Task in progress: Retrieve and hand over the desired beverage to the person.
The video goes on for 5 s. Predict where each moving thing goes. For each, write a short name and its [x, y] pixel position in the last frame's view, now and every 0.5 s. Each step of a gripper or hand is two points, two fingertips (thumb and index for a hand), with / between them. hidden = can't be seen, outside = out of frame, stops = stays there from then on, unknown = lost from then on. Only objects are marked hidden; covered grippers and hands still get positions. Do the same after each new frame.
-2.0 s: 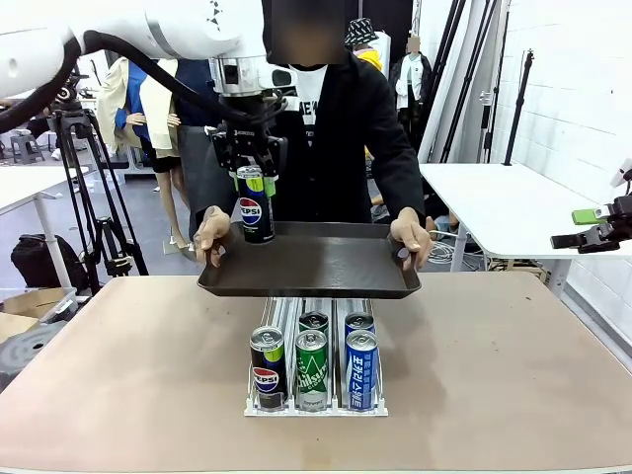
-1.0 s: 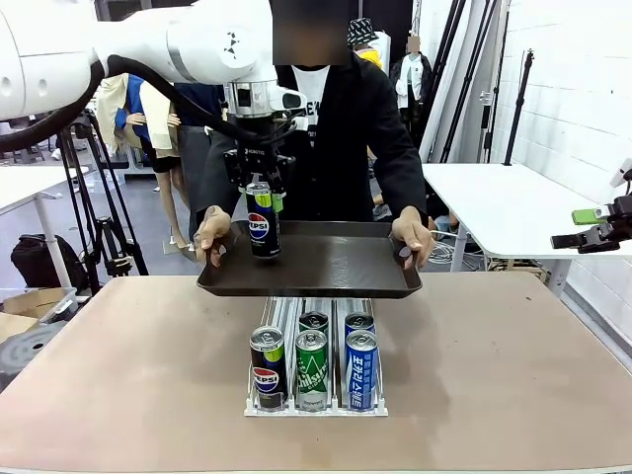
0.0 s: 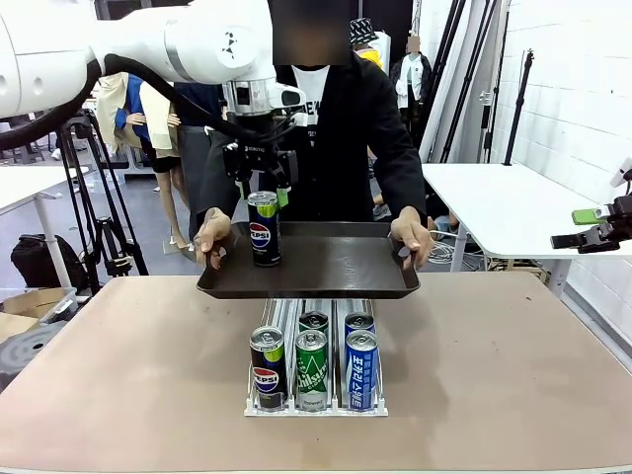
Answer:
black Pepsi can: [265, 229] [265, 227] [265, 225] [266, 226] [266, 225] [266, 222] [267, 210] [277, 176] [291, 172] [296, 195] [297, 216]
dark serving tray: [308, 261] [308, 259] [308, 258] [308, 258] [308, 258] [309, 256] [310, 243] [316, 206] [323, 196] [325, 216] [324, 236]
hand on the left: [216, 268]/[201, 265] [216, 265]/[201, 262] [216, 264]/[201, 261] [216, 264]/[201, 261] [216, 264]/[202, 261] [217, 261]/[202, 259] [219, 247]/[205, 245] [233, 209]/[221, 207] [256, 199]/[245, 199] [266, 219]/[257, 219] [267, 238]/[258, 239]
hand on the right: [404, 269]/[418, 267] [405, 267]/[418, 265] [404, 266]/[419, 264] [404, 267]/[418, 265] [404, 267]/[418, 265] [405, 264]/[419, 262] [404, 252]/[418, 250] [398, 215]/[411, 216] [392, 203]/[402, 206] [385, 220]/[394, 224] [382, 242]/[389, 245]
robot's left gripper: [282, 206]/[250, 200] [286, 177]/[248, 168] [285, 178]/[248, 170] [286, 178]/[248, 170] [286, 178]/[248, 170] [284, 171]/[246, 165] [238, 123]/[196, 132] [152, 107]/[124, 138] [88, 134]/[84, 171] [56, 173]/[63, 212] [48, 199]/[55, 238]

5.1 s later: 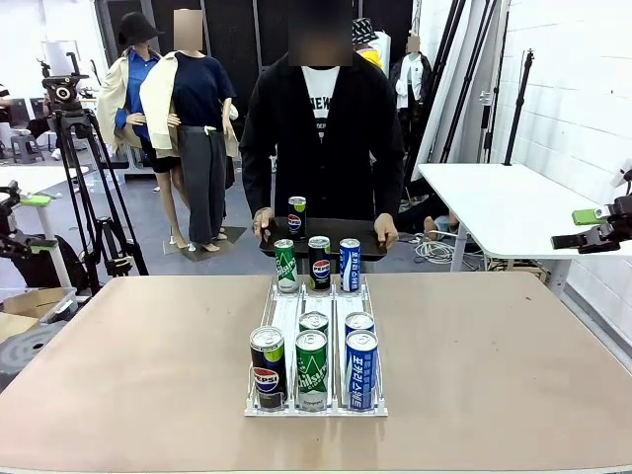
green Chilsung can: [286, 267] [286, 267] [286, 267] [282, 224] [280, 182] [279, 171] [278, 168] [278, 169] [280, 195] [285, 250] [289, 265]
hand on the left: [267, 239]/[259, 241] [286, 240]/[260, 265] [297, 260]/[274, 273] [293, 215]/[270, 230] [293, 176]/[268, 184] [293, 166]/[267, 171] [291, 164]/[266, 168] [291, 164]/[266, 168] [293, 189]/[268, 200] [298, 245]/[274, 256] [300, 257]/[278, 269]
robot's left gripper: [50, 206]/[57, 245] [57, 215]/[63, 254] stops

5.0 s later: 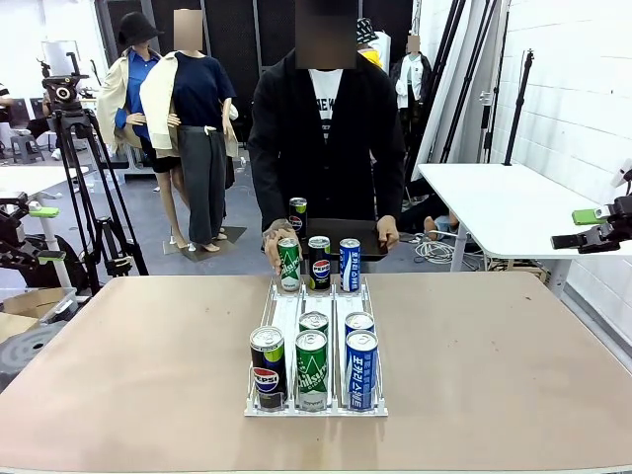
black Pepsi can: [298, 218] [298, 217] [297, 215] [291, 211] [287, 214] [289, 210] [292, 207] stops
dark serving tray: [324, 239] [323, 237] [322, 235] [317, 232] [314, 235] [316, 231] [318, 228] stops
hand on the left: [300, 257]/[278, 269] [289, 249]/[271, 257] [275, 240]/[263, 243] [260, 232]/[250, 231] [256, 235]/[247, 236] [259, 232]/[249, 233] [262, 229]/[253, 229] stops
robot's right gripper: [553, 244]/[573, 219] [553, 244]/[573, 219] [553, 244]/[573, 219] [553, 244]/[573, 219] [553, 244]/[573, 219] [553, 244]/[573, 219] [551, 238]/[572, 211] [531, 209]/[547, 176] [491, 191]/[493, 159] [452, 185]/[441, 159] [406, 194]/[385, 175]

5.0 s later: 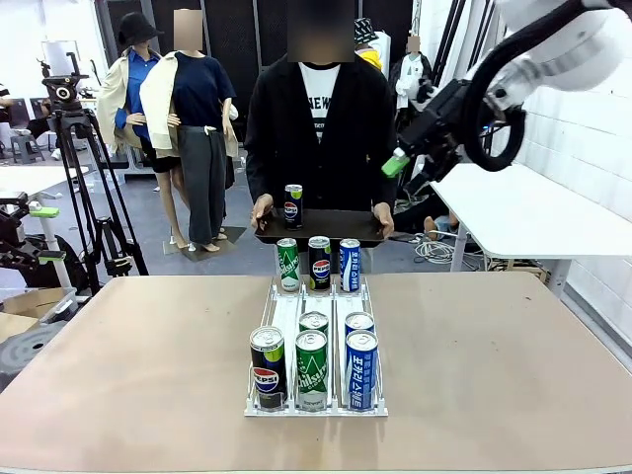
robot's right gripper: [406, 194]/[385, 175] [371, 207]/[344, 196] [356, 221]/[325, 217] [346, 233]/[314, 235] [336, 244]/[302, 253] [331, 266]/[294, 283] [328, 294]/[290, 314] [326, 307]/[289, 329] [329, 319]/[291, 341] stops

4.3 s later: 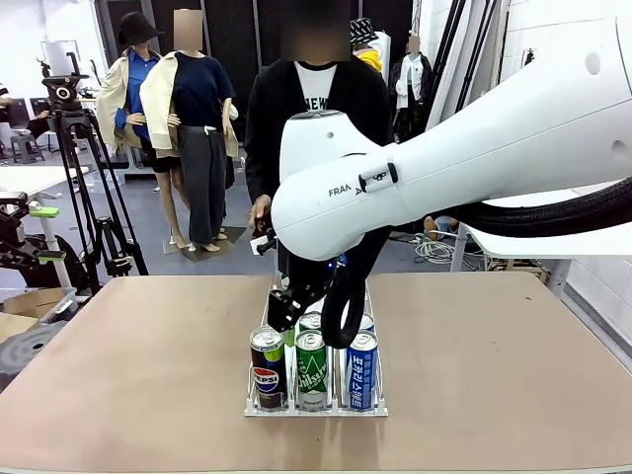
robot's right gripper: [328, 320]/[289, 342] [328, 319]/[289, 341] [328, 319]/[289, 341] [330, 326]/[288, 347] [327, 330]/[282, 348] [331, 335]/[284, 351] [336, 338]/[290, 354] [337, 343]/[291, 358] [336, 347]/[292, 361] [326, 353]/[298, 362] [325, 354]/[298, 363]

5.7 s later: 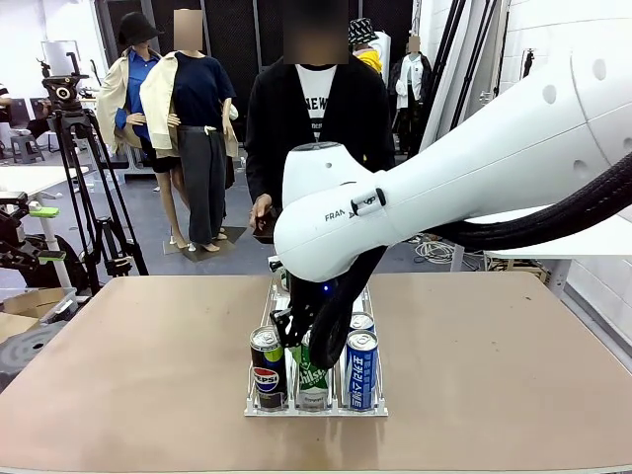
black Pepsi can: hidden hidden hidden hidden [291, 207] [291, 207] [291, 207] [291, 206] [291, 204] [287, 194] [287, 187]
dark serving tray: [318, 226] [319, 226] [319, 226] [318, 227] [318, 227] [318, 227] [318, 226] [318, 226] [318, 224] [318, 215] [321, 212]
green Chilsung can: [313, 368] [326, 331] [376, 307] [426, 283] [476, 259] [491, 256] [506, 254] [515, 253] stops
hand on the left: [262, 228]/[253, 228] [263, 228]/[254, 228] [262, 228]/[253, 228] [261, 229]/[252, 229] [261, 229]/[252, 229] [261, 229]/[252, 229] [261, 228]/[252, 228] [261, 228]/[252, 228] [261, 226]/[252, 226] [255, 217]/[246, 216] [249, 214]/[238, 212]
hand on the right: outside outside outside outside [376, 232]/[383, 237] [376, 232]/[383, 237] [376, 232]/[383, 237] [376, 232]/[383, 237] [376, 230]/[384, 235] [378, 220]/[387, 226] [393, 218]/[404, 223]
robot's right gripper: [325, 351]/[298, 360] [340, 313]/[311, 324] [376, 269]/[347, 280] [421, 238]/[392, 249] [491, 237]/[464, 247] [525, 236]/[502, 244] stops

